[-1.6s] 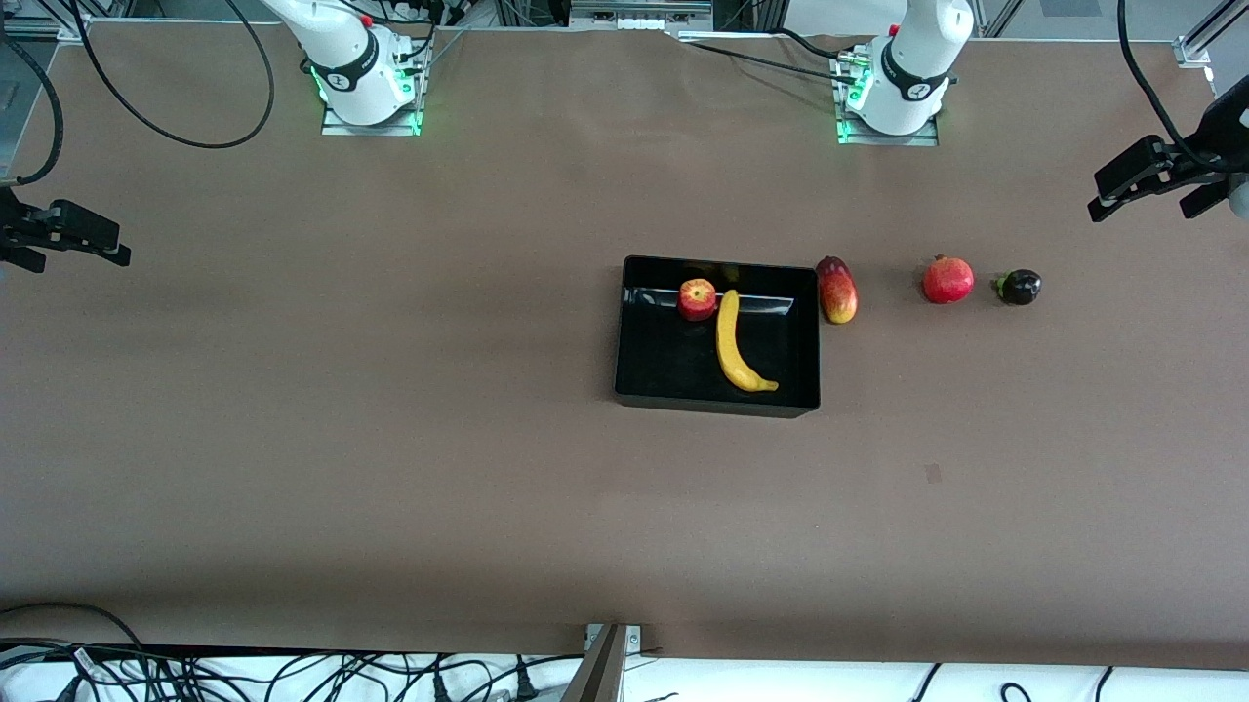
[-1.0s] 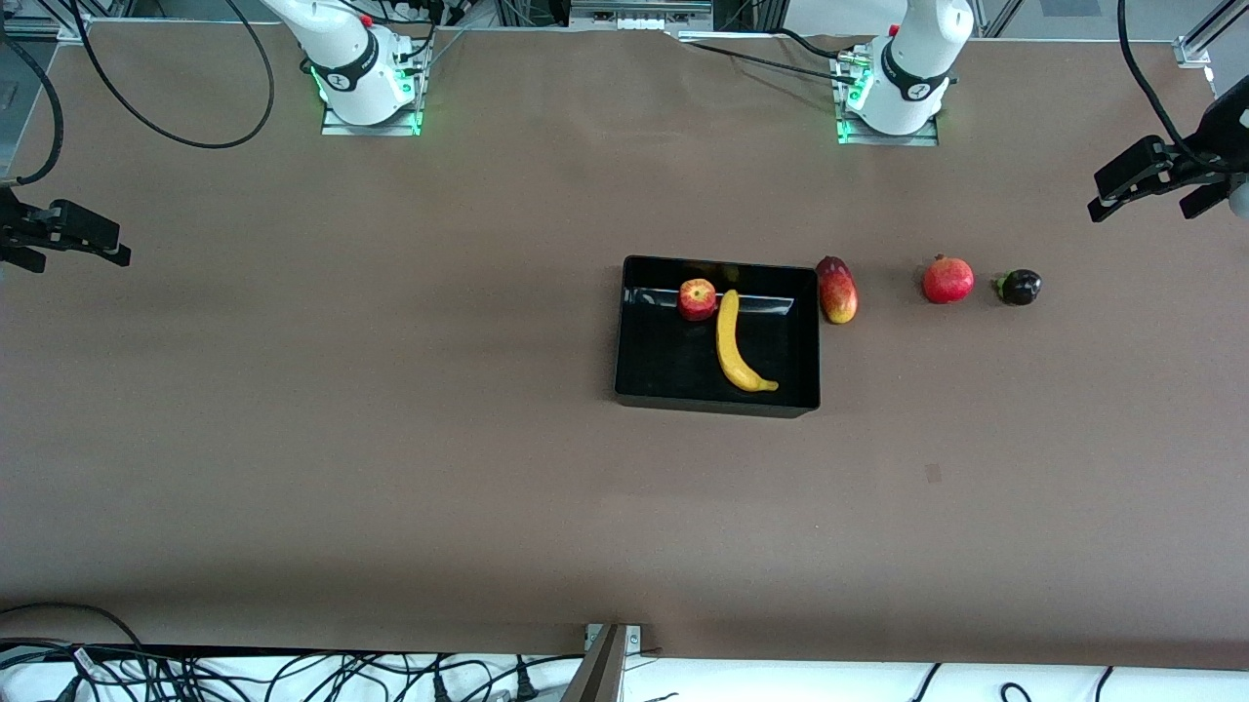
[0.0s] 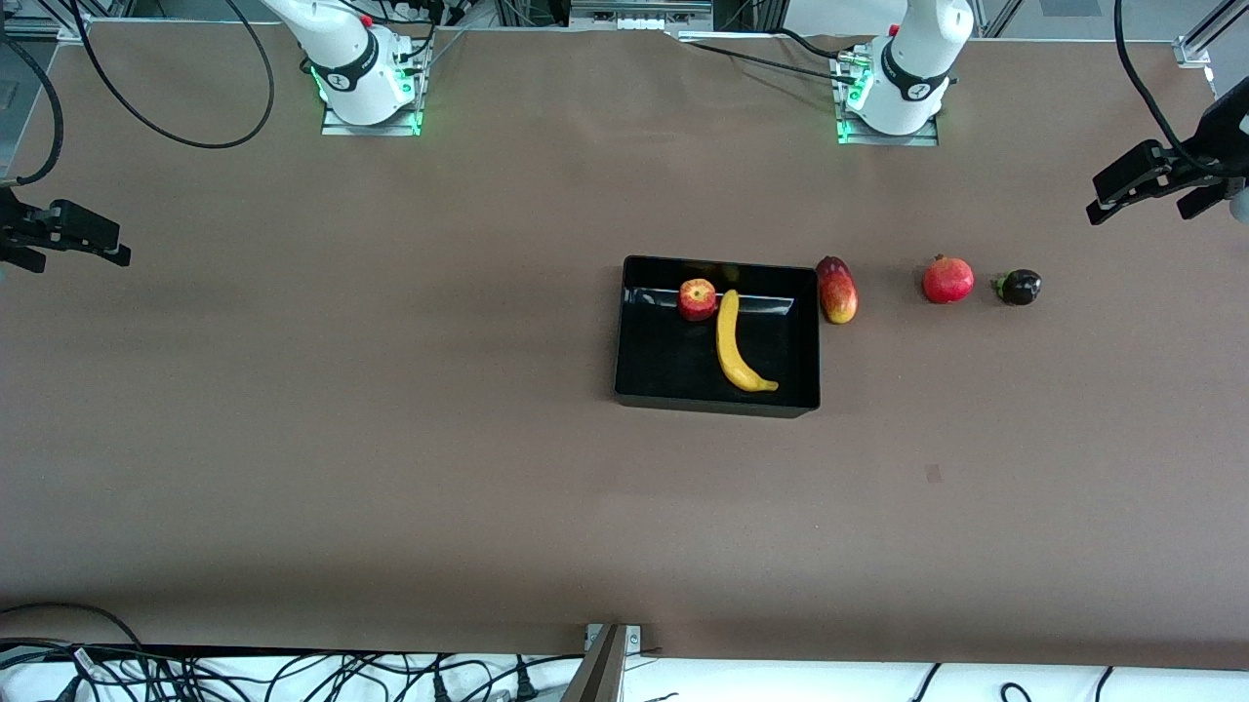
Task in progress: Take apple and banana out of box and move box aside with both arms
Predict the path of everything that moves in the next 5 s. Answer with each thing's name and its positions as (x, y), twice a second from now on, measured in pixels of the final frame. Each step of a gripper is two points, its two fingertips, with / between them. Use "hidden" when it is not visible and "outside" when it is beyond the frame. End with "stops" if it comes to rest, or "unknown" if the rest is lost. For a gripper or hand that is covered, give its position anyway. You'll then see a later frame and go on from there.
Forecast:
robot's left gripper: (1092, 217)/(1177, 212) (987, 261)/(1062, 248) (846, 291)/(913, 267) (793, 297)/(854, 272) (764, 303)/(824, 281) (755, 310)/(812, 289) (735, 324)/(789, 305) (693, 326)/(743, 310) (676, 311)/(725, 298) (674, 304)/(722, 292) (674, 299)/(722, 287)

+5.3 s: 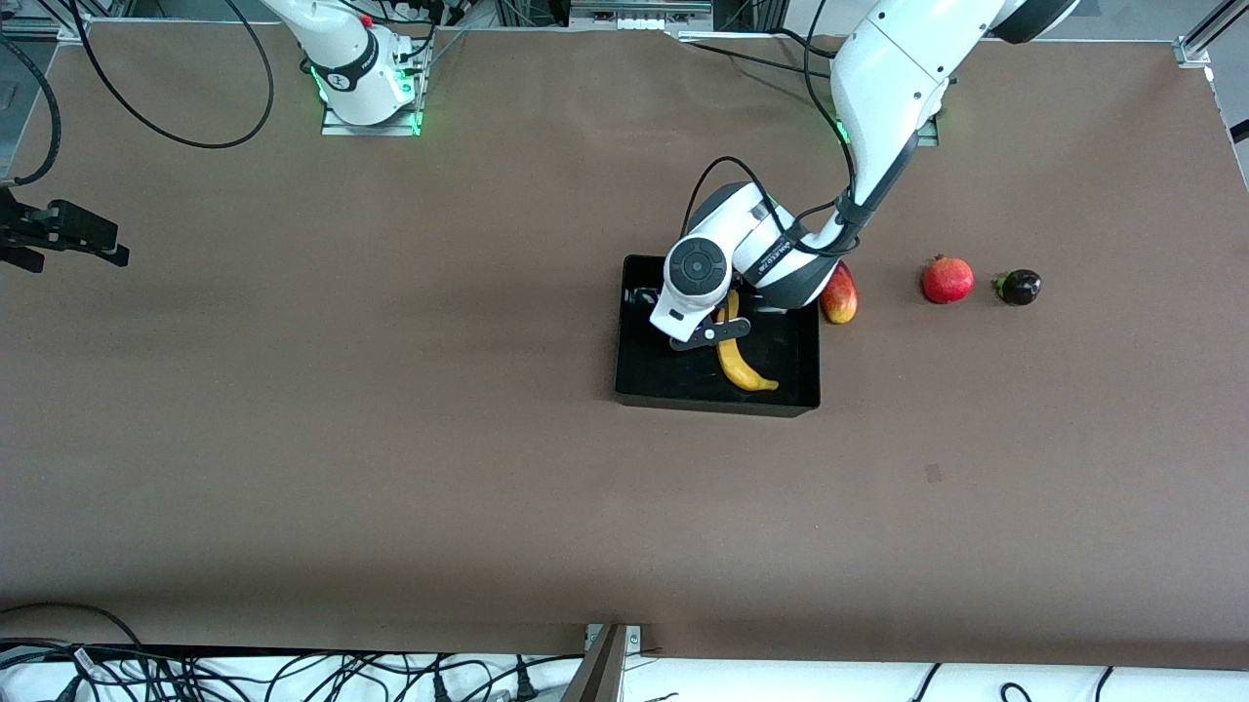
red-yellow apple: hidden hidden (820, 349) (903, 382) (972, 419) (960, 433) (949, 447) stops
robot's left gripper: (676, 299)/(720, 288) (683, 302)/(716, 291) (741, 328)/(780, 313) (891, 364)/(935, 359) (959, 442)/(1000, 440) (916, 444)/(954, 444) (914, 441)/(963, 442) (901, 416)/(958, 413) (780, 379)/(836, 366) (721, 344)/(770, 337) (720, 337)/(760, 333)

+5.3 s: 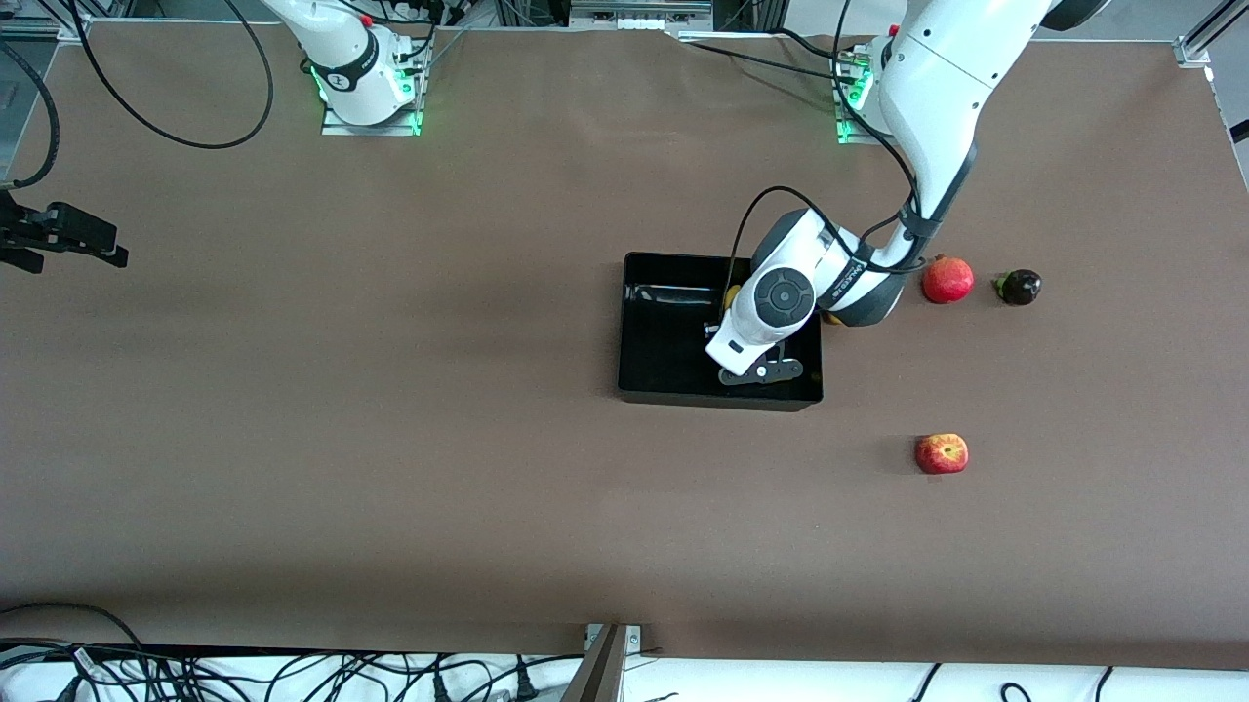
yellow banana: (744, 339) (760, 334) (846, 329) (987, 369) (1003, 418) (1017, 464) stops
robot's left gripper: (724, 334)/(749, 331) (738, 329)/(757, 326) (808, 317)/(829, 315) (986, 358)/(1008, 362) (1012, 416)/(1033, 421) (994, 448)/(1014, 453) (990, 456)/(1010, 461) (1002, 431)/(1054, 443) (1075, 329)/(1150, 342) (1104, 236)/(1194, 250) (1089, 146)/(1183, 158)
robot's right gripper: (43, 265)/(121, 260) (43, 265)/(121, 260) (43, 265)/(121, 260) (43, 265)/(121, 260) (43, 265)/(121, 260) (43, 265)/(121, 260) (107, 281)/(181, 270) (305, 340)/(365, 326) (486, 355)/(544, 355) (582, 348)/(632, 347) (624, 332)/(627, 332)

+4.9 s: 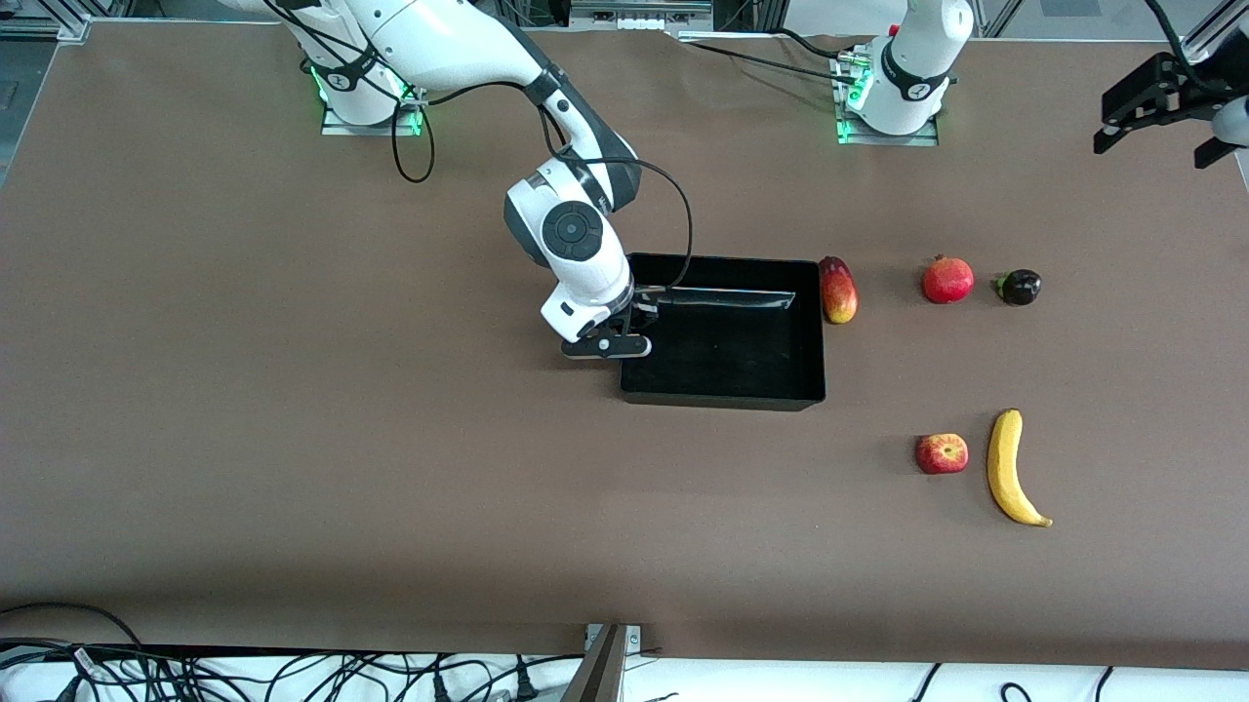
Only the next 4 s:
black rectangular box: (722, 331) (657, 339) (449, 360) (370, 341) (357, 333) stops
robot's left gripper: (1098, 147)/(1192, 160) (1085, 136)/(1179, 146) (1092, 134)/(1186, 142) (1091, 139)/(1183, 143) (1088, 140)/(1180, 144) (1086, 142)/(1177, 145) stops
robot's right gripper: (622, 331)/(631, 331) (555, 341)/(558, 341) (350, 361)/(353, 361) (263, 340)/(266, 340) (270, 332)/(273, 332) (241, 327)/(271, 328) (130, 336)/(195, 332) (38, 317)/(116, 314) (37, 277)/(117, 273)

